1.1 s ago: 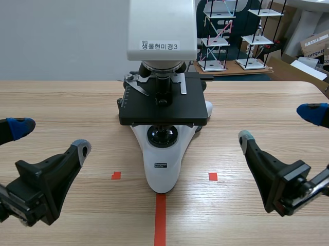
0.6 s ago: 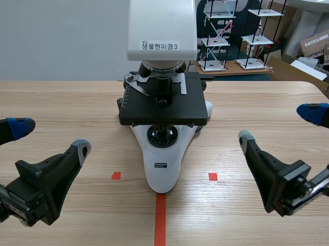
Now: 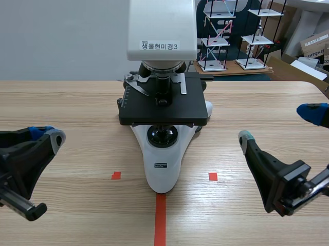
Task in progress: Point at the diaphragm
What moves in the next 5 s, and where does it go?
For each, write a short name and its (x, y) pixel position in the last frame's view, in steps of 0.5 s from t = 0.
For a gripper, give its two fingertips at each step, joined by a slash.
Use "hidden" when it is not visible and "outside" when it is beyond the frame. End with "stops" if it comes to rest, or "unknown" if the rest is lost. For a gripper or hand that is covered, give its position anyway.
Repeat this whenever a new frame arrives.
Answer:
robot's left gripper: (56, 135)/(57, 136) (55, 136)/(55, 136) outside (101, 212)/(101, 212) (118, 169)/(118, 169) (127, 189)/(127, 189) (118, 162)/(118, 162) (125, 166)/(125, 166) stops
robot's right gripper: (254, 138)/(310, 113) (254, 138)/(310, 113) (254, 141)/(309, 116) (253, 146)/(307, 121) (253, 146)/(307, 121) (253, 150)/(306, 125) stops

